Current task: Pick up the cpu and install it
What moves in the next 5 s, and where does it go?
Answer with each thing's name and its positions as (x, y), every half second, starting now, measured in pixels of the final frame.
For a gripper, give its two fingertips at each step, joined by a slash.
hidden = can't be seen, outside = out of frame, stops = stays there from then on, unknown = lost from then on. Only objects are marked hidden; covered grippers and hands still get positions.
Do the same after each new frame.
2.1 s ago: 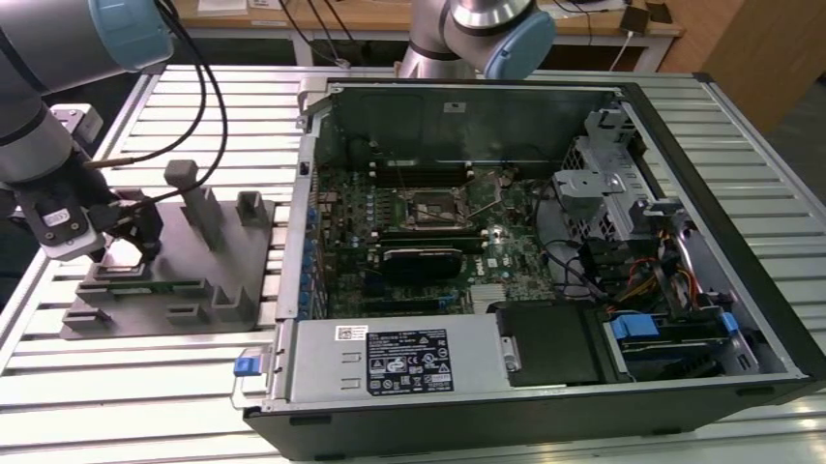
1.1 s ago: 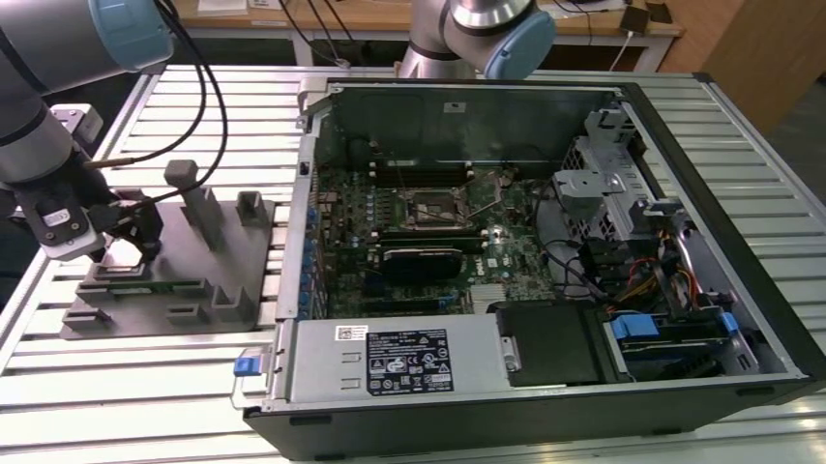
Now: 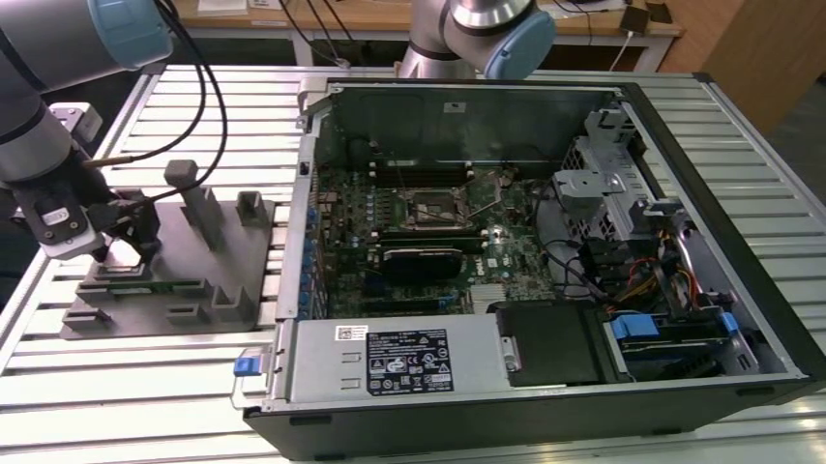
silver square CPU: (124, 255) (124, 255) (124, 255) (124, 255) (124, 255) (124, 255) (124, 255) (123, 255) (120, 251) (116, 247) (110, 240)
gripper: (159, 260)/(118, 261) (159, 260)/(118, 261) (158, 260)/(117, 261) (159, 260)/(118, 261) (159, 260)/(118, 261) (156, 260)/(121, 261) (156, 260)/(121, 261) (156, 260)/(121, 261) (153, 256)/(118, 258) (149, 252)/(114, 253) (145, 247)/(109, 248)

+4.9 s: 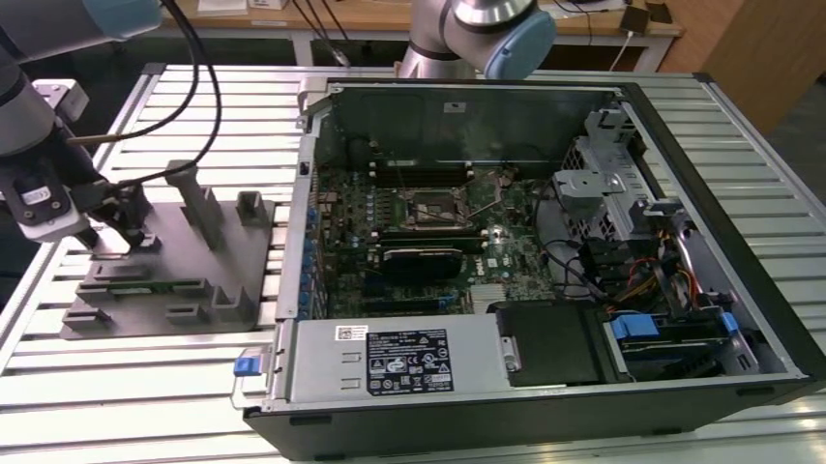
silver square CPU: (111, 241) (105, 235) (98, 228) (92, 220) (85, 213) (79, 206) (71, 197) (58, 182) (44, 166) (35, 156) (25, 145)
gripper: (146, 248)/(110, 249) (141, 242)/(105, 243) (136, 235)/(98, 236) (131, 228)/(92, 229) (124, 219)/(84, 220) (118, 212)/(78, 213) (109, 200)/(67, 201) (99, 188)/(56, 189) (92, 179)/(48, 180) (84, 168)/(38, 169) (77, 159)/(29, 159)

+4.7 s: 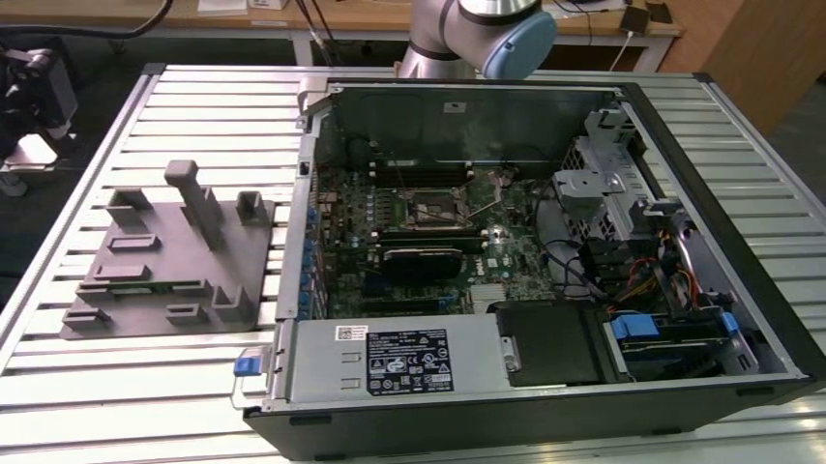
silver square CPU: (31, 152) (21, 141) (19, 134) (29, 134) (38, 134) (47, 134) (61, 134) (76, 134) (91, 134) (106, 133) (121, 133)
gripper: (81, 164)/(34, 165) (73, 154)/(25, 155) (70, 150)/(21, 150) (73, 149)/(25, 150) (84, 149)/(36, 150) (97, 149)/(49, 150) (113, 149)/(65, 150) (126, 149)/(78, 149) (138, 149)/(90, 149) (151, 148)/(104, 149) (164, 148)/(117, 149)

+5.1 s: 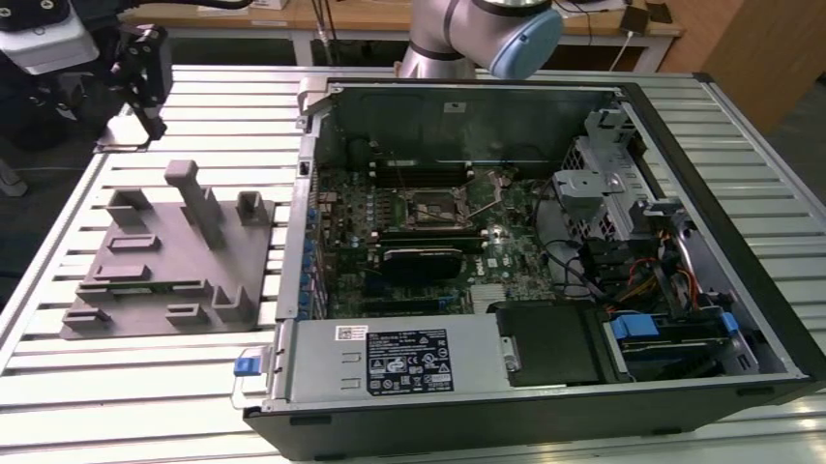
silver square CPU: (124, 133) (139, 132) (153, 132) (168, 131) (181, 131) (194, 131) (212, 131) (229, 131) (247, 131) (266, 131) (285, 131)
gripper: (167, 148)/(120, 149) (180, 148)/(134, 149) (194, 148)/(147, 149) (207, 148)/(160, 148) (219, 147)/(173, 148) (233, 147)/(187, 148) (247, 147)/(202, 148) (263, 147)/(218, 148) (280, 147)/(235, 147) (298, 146)/(253, 147) (317, 146)/(272, 147)

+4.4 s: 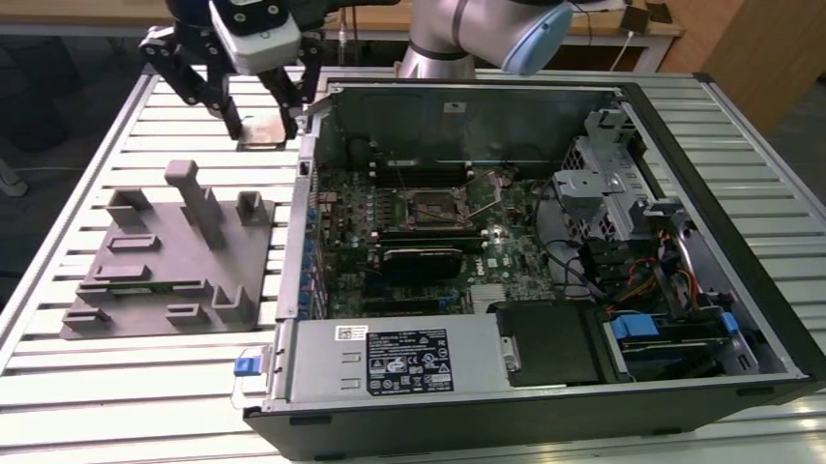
silver square CPU: (262, 131) (281, 131) (300, 131) (319, 131) (338, 131) (355, 132) (372, 132) (388, 132) (405, 133) (410, 137) (417, 143)
gripper: (295, 147)/(249, 147) (313, 146)/(268, 147) (331, 146)/(287, 147) (347, 146)/(303, 147) (365, 146)/(321, 146) (384, 146)/(340, 146) (402, 146)/(358, 146) (417, 146)/(374, 146) (428, 146)/(386, 147) (435, 150)/(393, 150) (439, 156)/(397, 157)

